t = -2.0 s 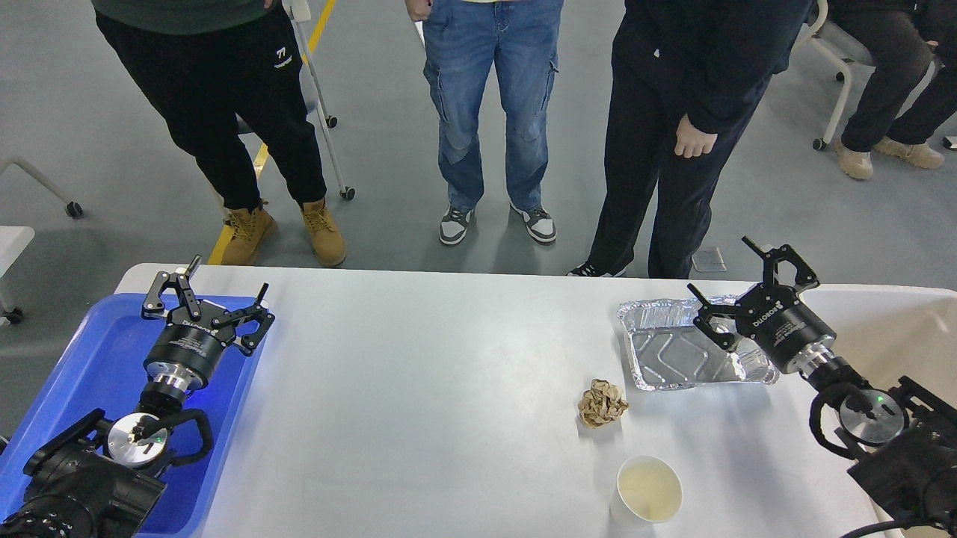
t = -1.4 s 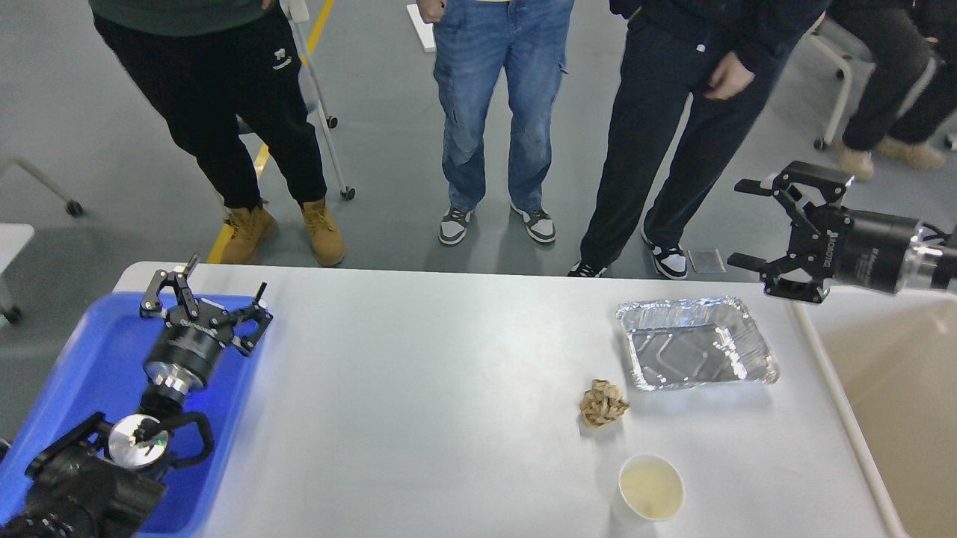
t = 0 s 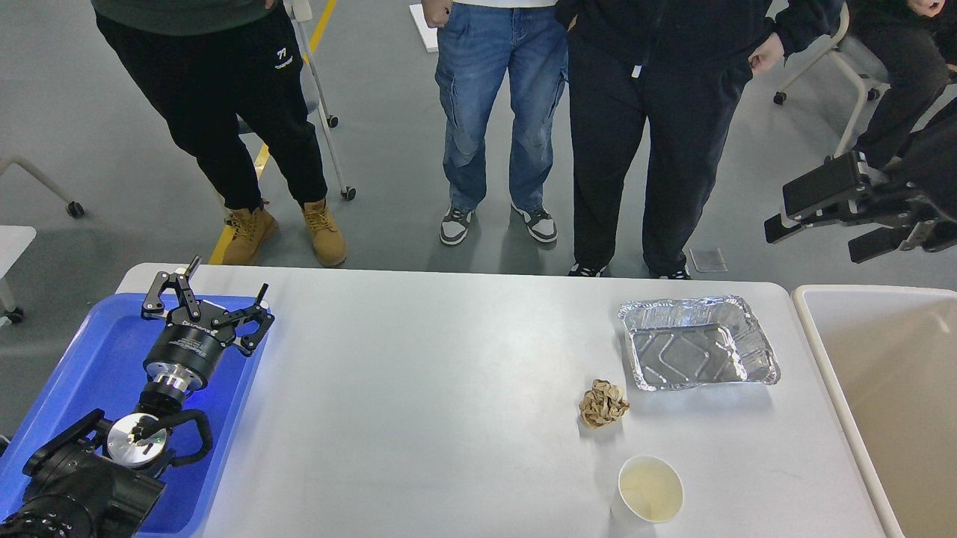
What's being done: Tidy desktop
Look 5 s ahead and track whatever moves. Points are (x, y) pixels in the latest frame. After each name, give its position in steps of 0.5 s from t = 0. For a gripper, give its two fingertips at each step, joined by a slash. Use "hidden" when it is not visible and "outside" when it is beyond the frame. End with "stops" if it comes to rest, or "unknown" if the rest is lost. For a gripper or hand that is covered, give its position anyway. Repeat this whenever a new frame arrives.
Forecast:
robot's right gripper: (749, 215)/(822, 235) (750, 226)/(825, 238) (707, 263)/(782, 260) (661, 337)/(731, 322) (649, 376)/(716, 363) (650, 408)/(716, 400) (644, 448)/(708, 445) (624, 464)/(685, 465) (613, 474)/(671, 475) (618, 481)/(646, 481) (642, 478)/(642, 478)

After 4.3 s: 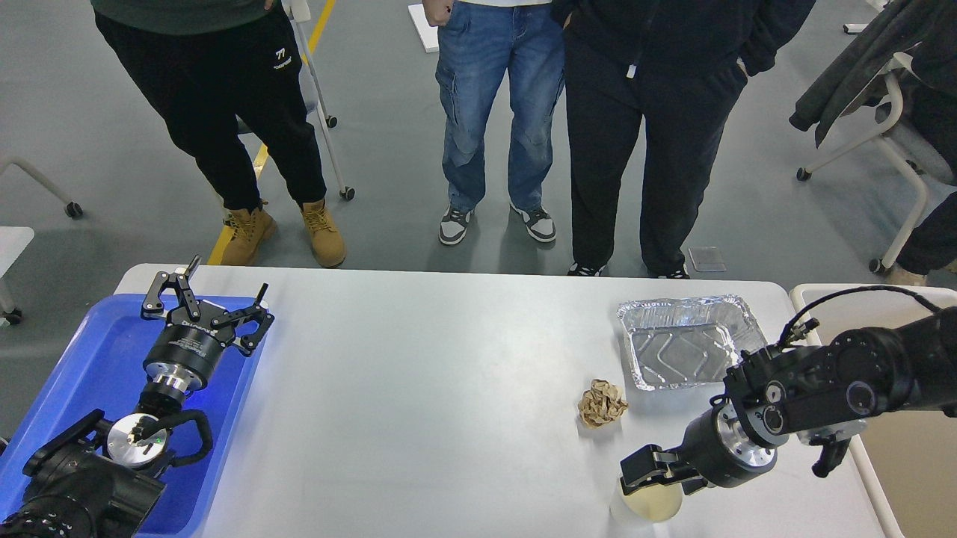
white paper cup: (644, 495) (645, 492) (658, 476) (707, 434) (767, 361) (857, 252) (940, 107) hidden hidden (938, 426) (872, 459)
robot's right gripper: (613, 477)/(658, 478) (635, 482)/(635, 482) (652, 470)/(652, 470) (706, 421)/(706, 421) (762, 337)/(762, 337) (846, 247)/(846, 247) outside outside outside outside/(954, 462) (950, 420)/(938, 480)

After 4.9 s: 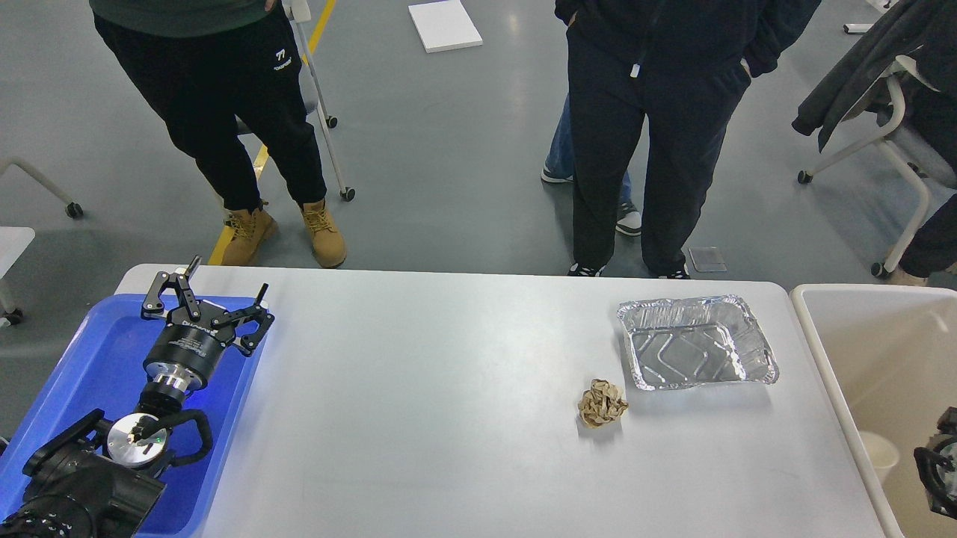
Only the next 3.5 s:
robot's right gripper: (956, 422)/(943, 482) (954, 345)/(938, 403) (934, 189)/(922, 254) (853, 164)/(890, 216) (751, 196)/(815, 208) (682, 203)/(753, 187) (668, 262)/(742, 251) (674, 307)/(750, 303)

